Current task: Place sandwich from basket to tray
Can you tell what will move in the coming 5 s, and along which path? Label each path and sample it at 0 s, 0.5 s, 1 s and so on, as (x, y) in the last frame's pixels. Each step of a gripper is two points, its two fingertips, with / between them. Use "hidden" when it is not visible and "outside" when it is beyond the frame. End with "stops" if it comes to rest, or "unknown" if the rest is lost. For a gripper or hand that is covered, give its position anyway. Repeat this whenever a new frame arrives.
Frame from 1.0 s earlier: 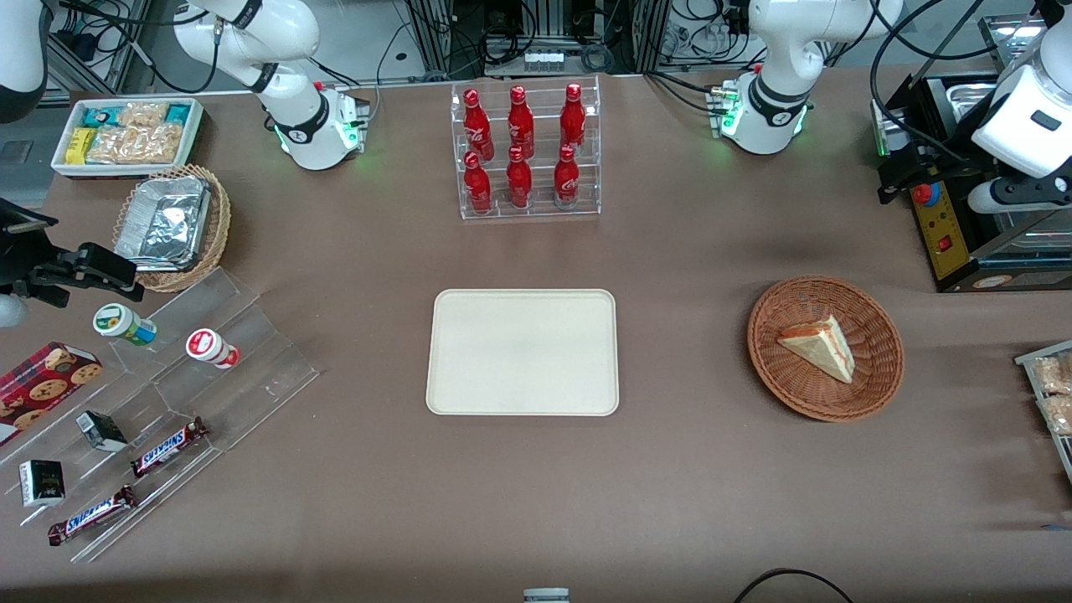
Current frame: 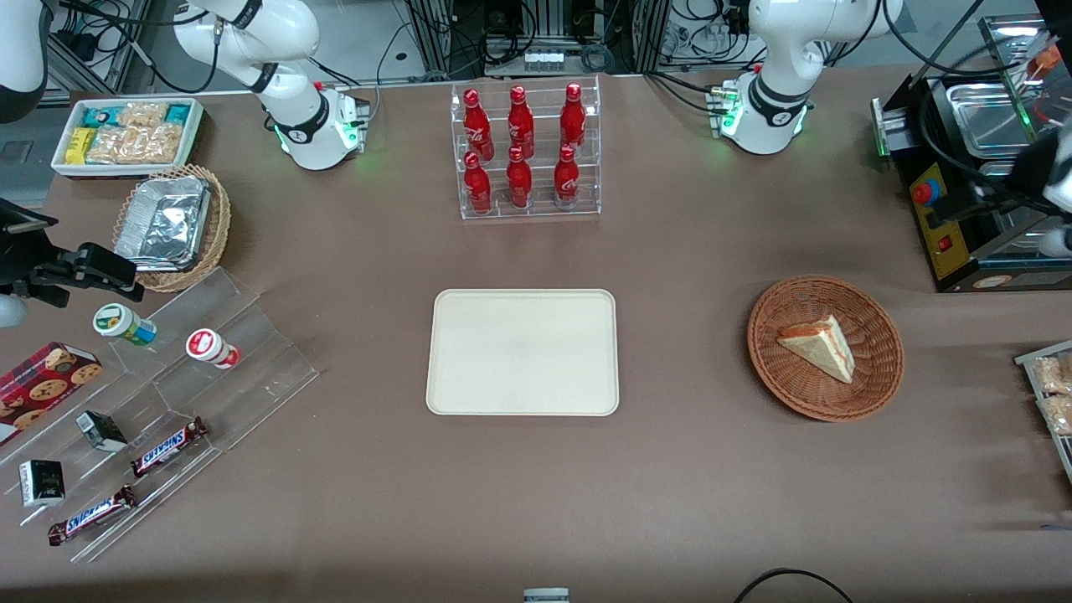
triangular sandwich: (821, 347) (821, 347) (821, 347) (821, 347) (821, 347) (821, 347) (821, 347) (771, 350) (672, 356) (598, 354) (574, 359)
gripper: (931, 222)/(994, 207) (934, 277)/(980, 243) (892, 318)/(915, 278) (853, 349)/(869, 311) (825, 361)/(842, 324) (813, 355)/(827, 325) (816, 349)/(824, 334) (767, 347)/(780, 337) (657, 335)/(672, 330) (587, 336)/(602, 335) (568, 346)/(583, 346)

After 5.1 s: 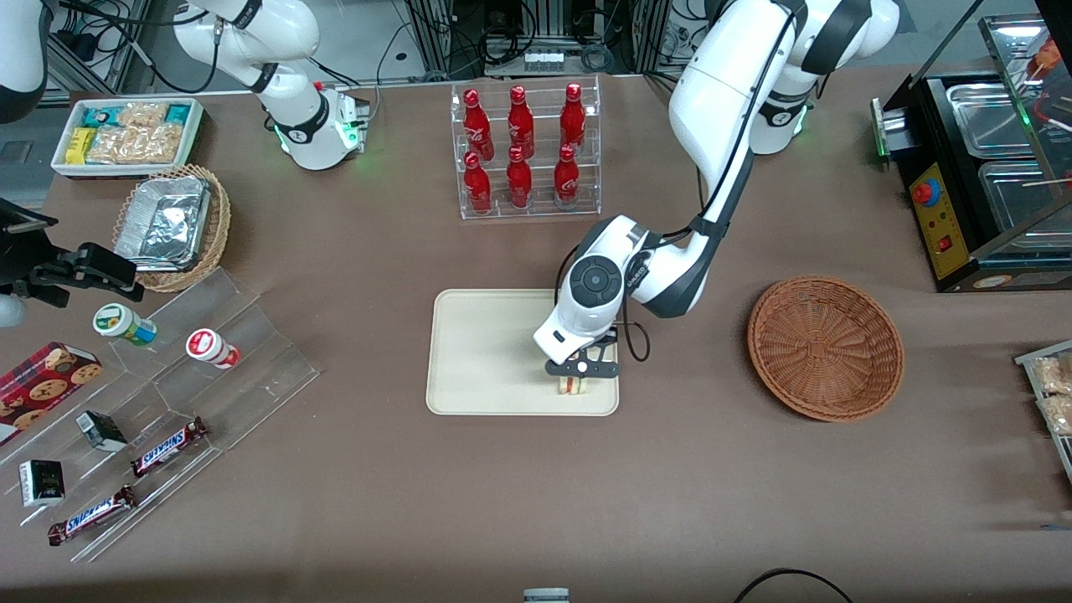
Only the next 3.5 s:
gripper: (567, 346)/(583, 347) (565, 350)/(585, 351) (558, 354)/(591, 354) (620, 354)/(673, 348) (761, 347)/(818, 338) (851, 303)/(912, 293) (886, 241)/(953, 234) (885, 235)/(953, 229)

